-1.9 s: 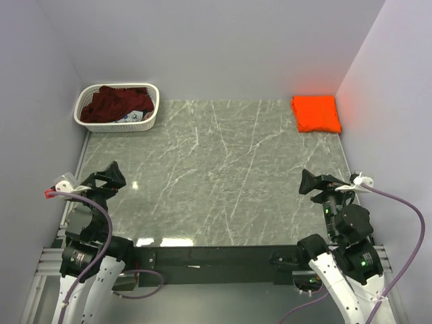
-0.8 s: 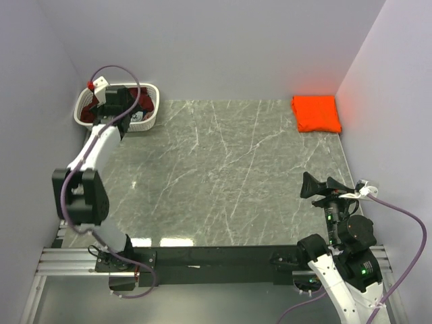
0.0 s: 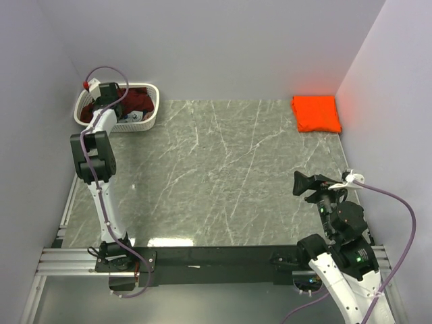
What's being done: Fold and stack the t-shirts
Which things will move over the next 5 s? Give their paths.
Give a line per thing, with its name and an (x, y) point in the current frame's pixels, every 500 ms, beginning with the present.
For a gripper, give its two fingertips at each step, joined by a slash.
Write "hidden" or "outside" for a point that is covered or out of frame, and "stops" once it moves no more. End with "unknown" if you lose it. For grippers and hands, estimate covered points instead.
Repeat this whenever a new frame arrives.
dark red t-shirt: (116, 104) (113, 89) (138, 103) (201, 169) (223, 192) (222, 192) (222, 192) (225, 192) (221, 191) (219, 191) (220, 186)
robot's left gripper: (111, 110)/(115, 107) (101, 74)/(101, 74) (115, 48)/(115, 48) (173, 128)/(190, 127) (163, 197)/(179, 191) (180, 203)/(195, 200) (188, 205)/(205, 206) (183, 203)/(188, 203) (162, 186)/(162, 186) (158, 178)/(158, 178) (158, 176)/(158, 176)
robot's right gripper: (294, 170)/(317, 173) (292, 171)/(314, 173) (281, 170)/(303, 170) (268, 181)/(287, 177) (249, 203)/(264, 202) (236, 220)/(251, 218) (238, 219)/(253, 217) (240, 219)/(255, 218) (249, 221)/(264, 219) (250, 219)/(265, 218) (261, 221)/(261, 221)

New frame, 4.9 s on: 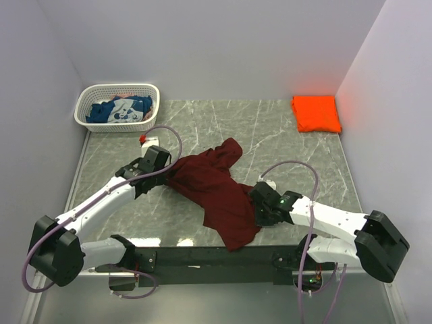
dark red t-shirt: (217, 191) (231, 166) (229, 160) (227, 160) (226, 160) (226, 160) (222, 162) (219, 163) stops
robot's left gripper: (159, 177)/(159, 177) (156, 170)/(156, 170) (161, 157)/(161, 157) (158, 158)/(158, 158) (156, 157)/(156, 157) (155, 157)/(155, 157) (150, 158)/(158, 156) (140, 173)/(157, 164) (158, 187)/(166, 183) (162, 190)/(171, 187) (163, 182)/(169, 180)
robot's right gripper: (255, 224)/(259, 224) (289, 146)/(290, 146) (261, 151)/(273, 152) (226, 184)/(237, 179) (214, 184)/(226, 177) (219, 182)/(225, 178) (227, 172)/(228, 172) (227, 179)/(228, 178) (231, 188)/(232, 188) stops

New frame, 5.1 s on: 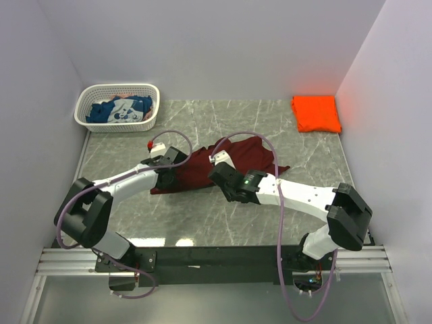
dark red t-shirt: (218, 165) (218, 165) (216, 166) (211, 170) (205, 182) (203, 186) (203, 186) (203, 186) (203, 186) (203, 186) (207, 184)
robot's left gripper: (163, 183)/(169, 181) (163, 184)/(167, 182) (155, 178)/(155, 178) (116, 183)/(116, 183) (119, 187)/(120, 186) (112, 184)/(124, 173) (166, 182)/(182, 180) (226, 217)/(236, 229) (230, 223)/(235, 235) (232, 225)/(232, 225) (225, 216)/(225, 216)
robot's right gripper: (231, 191)/(232, 191) (232, 192)/(233, 191) (234, 192)/(235, 192) (238, 205)/(239, 204) (230, 233)/(240, 226) (254, 193)/(266, 195) (251, 194)/(258, 196) (254, 194)/(254, 194) (254, 194)/(254, 194) (254, 194)/(254, 194) (260, 168)/(260, 168)

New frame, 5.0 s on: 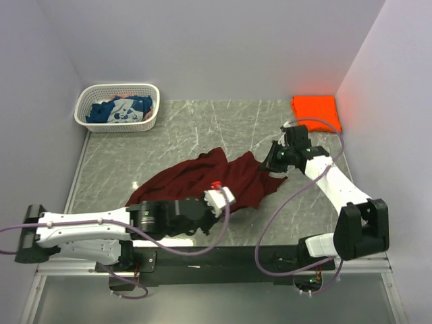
dark red t-shirt: (207, 184) (206, 191) (205, 197) (206, 194) (213, 180) (216, 171) stops
robot's left gripper: (225, 216)/(225, 216) (221, 235)/(221, 235) (222, 239)/(227, 248) (204, 200)/(214, 202) (195, 183)/(206, 182) (194, 162)/(211, 157) (129, 172)/(150, 160) (122, 177)/(143, 166) (122, 177)/(143, 166) (125, 179)/(146, 168) (131, 190)/(148, 177)
robot's right gripper: (260, 168)/(260, 168) (259, 181)/(266, 183) (256, 209)/(263, 210) (254, 208)/(261, 209) (264, 188)/(270, 189) (268, 173)/(278, 175) (266, 202)/(279, 204) (266, 205)/(277, 207) (265, 206)/(273, 207) (267, 205)/(267, 205) (273, 204)/(273, 204)

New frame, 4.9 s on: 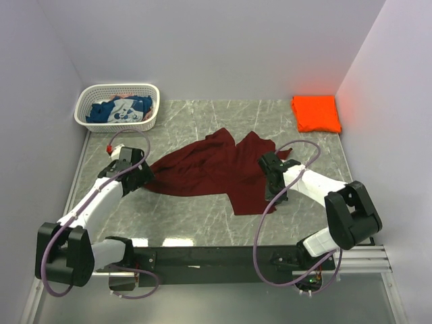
dark red t-shirt: (218, 169) (218, 169) (219, 169) (219, 165) (219, 138) (210, 106) (201, 170) (210, 197) (215, 202) (215, 201) (213, 206)
robot's left gripper: (131, 189)/(149, 177) (135, 187)/(144, 177) (138, 185)/(144, 178) (138, 180)/(138, 180) (121, 78)/(121, 78) (69, 62)/(69, 62) (35, 105)/(35, 105) (119, 120)/(119, 120) (144, 136)/(144, 136) (145, 132)/(145, 132) (143, 138)/(143, 138)
robot's right gripper: (273, 204)/(273, 204) (273, 201)/(273, 201) (274, 202)/(274, 202) (278, 198)/(278, 198) (308, 111)/(308, 111) (358, 91)/(358, 91) (410, 130)/(410, 130) (323, 115)/(323, 115) (292, 135)/(292, 135) (288, 138)/(288, 138) (288, 156)/(288, 156)

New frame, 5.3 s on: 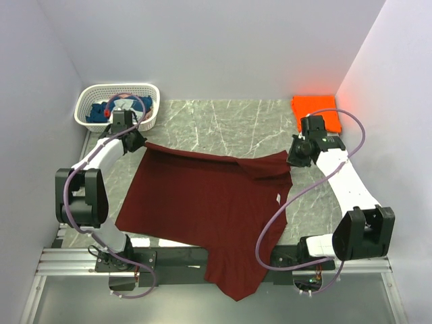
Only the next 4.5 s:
robot's left gripper: (143, 143)/(143, 143) (143, 153)/(143, 153) (143, 161)/(144, 161) (142, 158)/(142, 158) (132, 166)/(143, 158) (141, 152)/(148, 147) (145, 160)/(152, 156) (145, 160)/(151, 156) (144, 159)/(150, 156) (144, 152)/(152, 146)
robot's right gripper: (288, 164)/(288, 164) (286, 184)/(286, 184) (283, 193)/(283, 193) (281, 198)/(281, 199) (277, 196)/(285, 200) (292, 166)/(295, 170) (284, 165)/(288, 170) (287, 172)/(287, 172) (290, 172)/(290, 172) (294, 162)/(295, 164)

